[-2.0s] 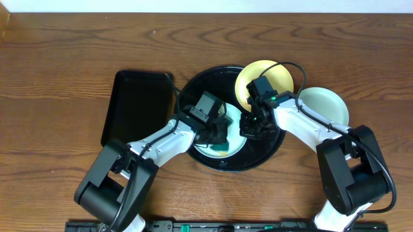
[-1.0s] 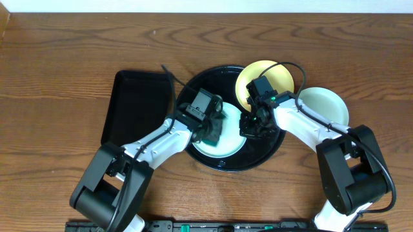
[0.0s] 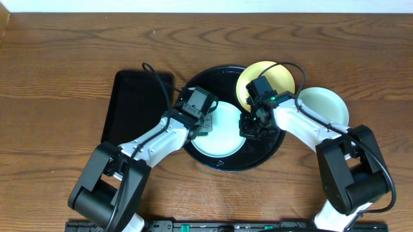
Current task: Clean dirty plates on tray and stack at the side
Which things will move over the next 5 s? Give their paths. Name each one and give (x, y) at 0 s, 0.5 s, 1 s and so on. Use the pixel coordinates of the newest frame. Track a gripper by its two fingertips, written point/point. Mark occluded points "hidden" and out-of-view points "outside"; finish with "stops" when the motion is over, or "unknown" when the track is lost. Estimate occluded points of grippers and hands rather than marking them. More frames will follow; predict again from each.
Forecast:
green and yellow sponge: (202, 124) (206, 128) (208, 129) (202, 113) (187, 106) (163, 121) (164, 122) (166, 123) (167, 123) stops
pale green plate: (218, 129) (218, 129) (218, 128) (218, 128) (217, 129) (220, 126) (234, 103) (248, 81) (254, 82) (266, 97) (294, 102)
yellow plate: (265, 88) (266, 89) (267, 89) (267, 89) (264, 87) (258, 83) stops
robot's left gripper: (198, 119)/(200, 119) (230, 142)/(232, 142) (203, 121)/(205, 121) (193, 107)/(195, 108) (178, 92)/(180, 92) (160, 115)/(162, 115) (164, 117)/(167, 116) (165, 116)/(167, 116) (167, 116)/(169, 115) stops
robot's right gripper: (245, 134)/(245, 134) (245, 134)/(245, 134) (244, 134)/(245, 134) (244, 134)/(245, 134) (245, 134)/(245, 134) (243, 124)/(243, 124) (256, 106)/(256, 106) (272, 88)/(272, 88) (277, 86)/(277, 86) (289, 87)/(289, 87) (334, 92)/(334, 92)

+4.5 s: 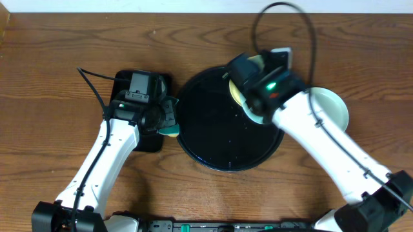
green and yellow sponge: (168, 122) (169, 122) (170, 121) (170, 120) (170, 120) (170, 120) (170, 120) (170, 120) (171, 120) (184, 119) (197, 118)
pale green plate: (266, 97) (294, 102) (322, 107) (325, 109) (322, 110) (319, 111) stops
yellow plate: (258, 83) (258, 83) (258, 83) (258, 83) (258, 83) (257, 83) (257, 86) (245, 101) (225, 119) stops
robot's left gripper: (168, 116)/(170, 116) (168, 116)/(170, 116) (169, 115)/(171, 114) (169, 113)/(171, 113) (169, 113)/(171, 113) (169, 113)/(171, 113) (169, 113)/(171, 113) (169, 113)/(171, 113) (172, 114)/(174, 114) (194, 121)/(196, 121) (200, 112)/(202, 112)
robot's right gripper: (289, 87)/(289, 87) (334, 92)/(334, 92) (360, 122)/(360, 122) (339, 124)/(348, 130) (301, 71)/(319, 75) (280, 83)/(294, 83) (284, 85)/(284, 85) (270, 97)/(270, 97) (252, 118)/(252, 118) stops

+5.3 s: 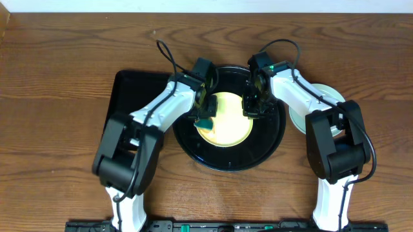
green and yellow sponge: (205, 117) (214, 126) (216, 122) (210, 111) (215, 124) (226, 115) (210, 111) (212, 111) (212, 111) (217, 122) (192, 103)
robot's left gripper: (205, 114)/(207, 114) (222, 125)/(224, 125) (210, 125)/(212, 125) (205, 100)/(207, 100) (218, 123)/(220, 123) (223, 108)/(225, 109) (201, 110)/(203, 110) (225, 119)/(227, 120) (200, 107)/(202, 107) (217, 125)/(219, 125) (196, 97)/(198, 97)

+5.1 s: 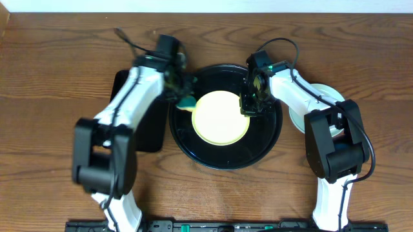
green and yellow sponge: (186, 97) (181, 101) (176, 104) (176, 104) (176, 104) (176, 104) (176, 104) (174, 105) (160, 103) (132, 100) (131, 112)
yellow plate: (221, 118) (236, 109) (252, 100) (257, 86) (258, 87) (272, 98) (312, 100) (325, 112) (312, 108) stops
robot's left gripper: (186, 93)/(188, 92) (177, 94)/(179, 93) (175, 98)/(177, 98) (175, 98)/(177, 98) (175, 98)/(177, 98) (175, 98)/(177, 98) (175, 99)/(177, 98) (174, 99)/(176, 98) (157, 96)/(159, 95) (124, 88)/(127, 88) (131, 110)/(136, 110)
robot's right gripper: (246, 115)/(246, 115) (254, 114)/(254, 114) (279, 93)/(279, 93) (274, 84)/(274, 84) (277, 81)/(277, 81) (288, 93)/(288, 93) (344, 106)/(344, 106) (350, 128)/(350, 128) (328, 115)/(344, 126) (323, 89)/(342, 98) (299, 90)/(320, 95)

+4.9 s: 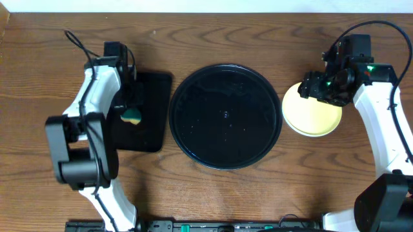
robot's left gripper: (131, 106)/(133, 106) (121, 107)/(142, 105) (99, 78)/(129, 72) (96, 78)/(127, 72) (96, 79)/(127, 72) (96, 79)/(127, 72) (96, 79)/(127, 72) (96, 79)/(127, 72) (95, 79)/(127, 72) (83, 106)/(118, 99) (103, 125)/(132, 121)
robot's right gripper: (300, 89)/(321, 95) (299, 92)/(320, 98) (308, 73)/(344, 79) (342, 91)/(391, 91) (354, 101)/(409, 99) (316, 119)/(359, 113) (299, 132)/(335, 126) (297, 134)/(332, 129) stops

